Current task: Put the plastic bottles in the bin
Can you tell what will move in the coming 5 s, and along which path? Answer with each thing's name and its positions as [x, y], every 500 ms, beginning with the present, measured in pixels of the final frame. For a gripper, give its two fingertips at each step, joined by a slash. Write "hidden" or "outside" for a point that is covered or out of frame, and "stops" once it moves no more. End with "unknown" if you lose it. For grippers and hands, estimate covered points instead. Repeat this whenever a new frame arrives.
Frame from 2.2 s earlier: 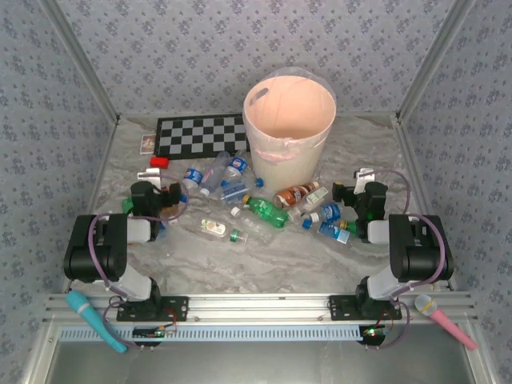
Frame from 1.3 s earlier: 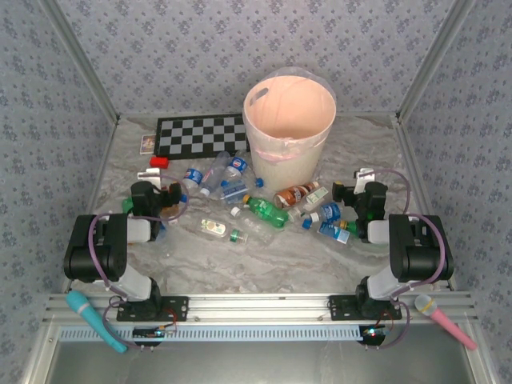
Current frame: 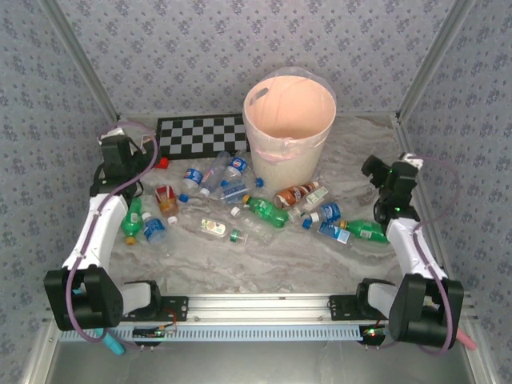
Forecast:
green bottle with yellow cap: [367, 230] [367, 230] [367, 230] [369, 230] [368, 220] [358, 175] [348, 130] [330, 102] [299, 99] [276, 113] hidden
robot's left gripper: [121, 162]/[149, 149] [157, 175]/[182, 161] [179, 186]/[207, 178] [178, 192]/[207, 187] [179, 189]/[207, 184] [173, 186]/[203, 183] [168, 183]/[198, 180] [165, 182]/[194, 178] [162, 181]/[192, 177] [163, 180]/[192, 176] [170, 174]/[198, 168]
robot's right gripper: [375, 160]/[399, 176] [377, 187]/[392, 212] [365, 220]/[376, 246] [362, 221]/[369, 245] [365, 222]/[370, 244] [378, 217]/[381, 233] [374, 142]/[381, 158] [311, 77]/[321, 90] [280, 94]/[291, 106] [275, 90]/[293, 110] [299, 82]/[318, 103]

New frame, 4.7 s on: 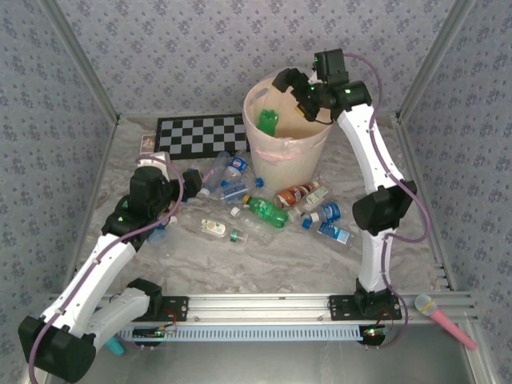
blue-label bottle with white cap: [333, 211] [333, 211] [333, 211] [333, 211] [333, 211] [340, 205] [362, 183] [375, 145] [343, 105] [301, 96] [292, 102]
robot's left gripper: [164, 178]/[193, 173] [179, 168]/[207, 163] [211, 149]/[238, 148] [215, 152]/[242, 152] [212, 150]/[239, 148] [216, 149]/[244, 147] [223, 134]/[252, 133] [225, 127]/[255, 126] [217, 126]/[248, 126] [209, 132]/[240, 132] [203, 132]/[235, 132]
robot's right gripper: [277, 86]/[296, 107] [318, 94]/[337, 115] [359, 152]/[376, 176] [348, 193]/[359, 216] [338, 197]/[345, 217] [342, 197]/[347, 212] [367, 181]/[369, 196] [388, 135]/[390, 150] [356, 87]/[361, 101] [306, 79]/[314, 91] [298, 75]/[313, 96]

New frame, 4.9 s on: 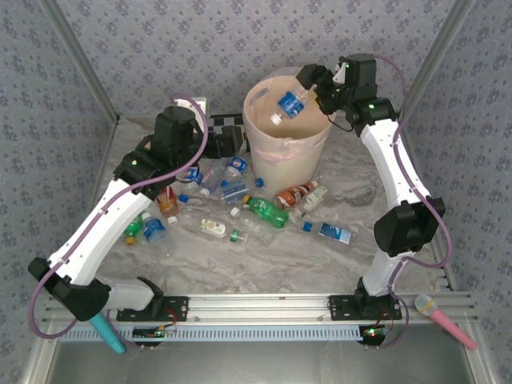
square bottle with blue cap: [331, 232] [331, 232] [331, 232] [331, 232] [331, 233] [331, 235] [330, 237] [329, 240] [342, 196] [351, 140] [326, 95]
robot's left gripper: [204, 132]/[236, 131] [203, 134]/[235, 135] [206, 138]/[238, 145] [206, 138]/[238, 146] [203, 136]/[235, 143] [202, 132]/[234, 140] [198, 132]/[231, 140] [198, 133]/[231, 142] [196, 140]/[229, 147] [197, 137]/[230, 143] [195, 136]/[228, 142]
robot's right gripper: [299, 77]/[312, 94] [313, 78]/[331, 99] [326, 151]/[354, 163] [305, 212]/[335, 206] [311, 238]/[340, 229] [317, 233]/[346, 228] [320, 233]/[342, 232] [322, 234]/[337, 236] [332, 203]/[347, 208] [354, 126]/[369, 132] [322, 74]/[335, 82]

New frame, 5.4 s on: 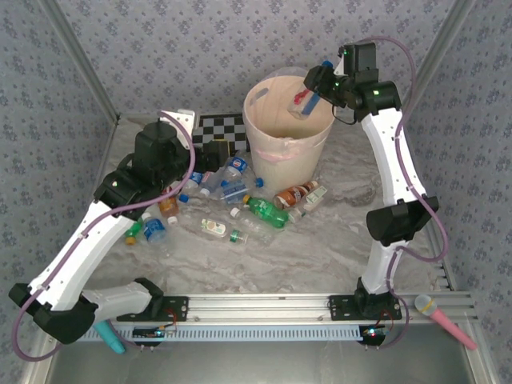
square bottle with blue cap: [310, 93] [298, 110] [286, 127] [282, 134] stops
blue-label bottle with white cap: [158, 235] [158, 235] [158, 235] [158, 235] [158, 235] [158, 235] [156, 228] [157, 202] [169, 147] [216, 100] [262, 78]
robot's left gripper: [188, 137]/[221, 142] [184, 140]/[218, 145] [176, 147]/[210, 147] [150, 185]/[180, 172] [143, 245]/[168, 226] [152, 253]/[172, 236] [154, 247]/[168, 234] [149, 225]/[163, 212] [162, 167]/[178, 157] [213, 109]/[229, 103] [256, 93]/[273, 89]
robot's right gripper: [310, 80]/[322, 88] [300, 79]/[325, 94] [303, 78]/[330, 92] [301, 87]/[330, 97] [303, 88]/[333, 98] [302, 92]/[332, 100] [298, 96]/[328, 103] [299, 100]/[328, 107] [302, 106]/[331, 112] [306, 110]/[335, 116] [312, 112]/[343, 119]

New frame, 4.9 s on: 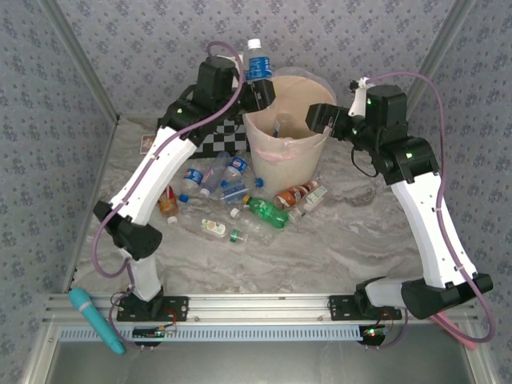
blue-label bottle with white cap: [259, 75] [271, 88] [281, 130] hidden hidden hidden hidden hidden hidden hidden hidden
green bottle with yellow cap: hidden [132, 219] [132, 219] [132, 219] [132, 219] [132, 219] [132, 219] [131, 218] [131, 216] [131, 201] [154, 138]
robot's left gripper: [252, 93]/[269, 89] [261, 100]/[278, 95] [257, 101]/[285, 94] [228, 104]/[258, 97] [157, 148]/[184, 132] [122, 199]/[144, 178] [120, 226]/[141, 206] [126, 230]/[144, 214] [130, 228]/[143, 217] [128, 212]/[140, 200] [149, 148]/[162, 137]
robot's right gripper: [312, 112]/[342, 118] [313, 118]/[343, 124] [312, 120]/[343, 126] [301, 122]/[331, 127] [278, 121]/[308, 121] [265, 121]/[295, 119] [265, 124]/[295, 121] [264, 125]/[294, 121] [266, 123]/[295, 120] [264, 121]/[294, 118] [262, 119]/[292, 116]

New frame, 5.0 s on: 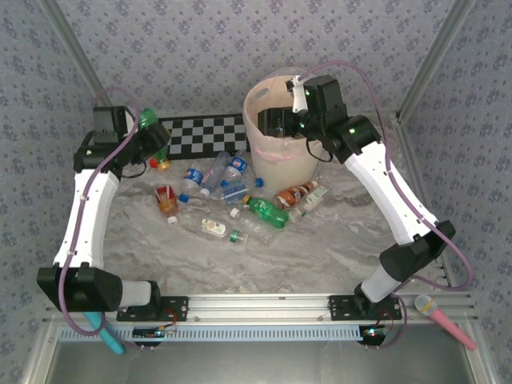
green bottle with yellow cap: [154, 138] [205, 99] [251, 79] [284, 66] [283, 81] [273, 129] stops
clear bottle with white label: [310, 202] [310, 202] [310, 202] [310, 202] [310, 202] [310, 202] [310, 202] [310, 202] [310, 203] [317, 204] [344, 179]
robot's left gripper: [150, 147]/[163, 136] [201, 107]/[216, 101] [242, 77]/[258, 76] [276, 70]/[293, 75] [273, 70]/[294, 76] [264, 66]/[294, 72] [249, 63]/[281, 69] [219, 93]/[252, 98] [189, 124]/[221, 125] [181, 133]/[212, 133] [188, 131]/[219, 130]
robot's right gripper: [262, 119]/[292, 116] [273, 117]/[304, 115] [289, 118]/[322, 117] [305, 118]/[340, 118] [314, 120]/[349, 121] [319, 131]/[352, 135] [334, 172]/[355, 190] [318, 183]/[332, 201] [310, 190]/[322, 207] [314, 195]/[324, 207] [350, 168]/[360, 181]

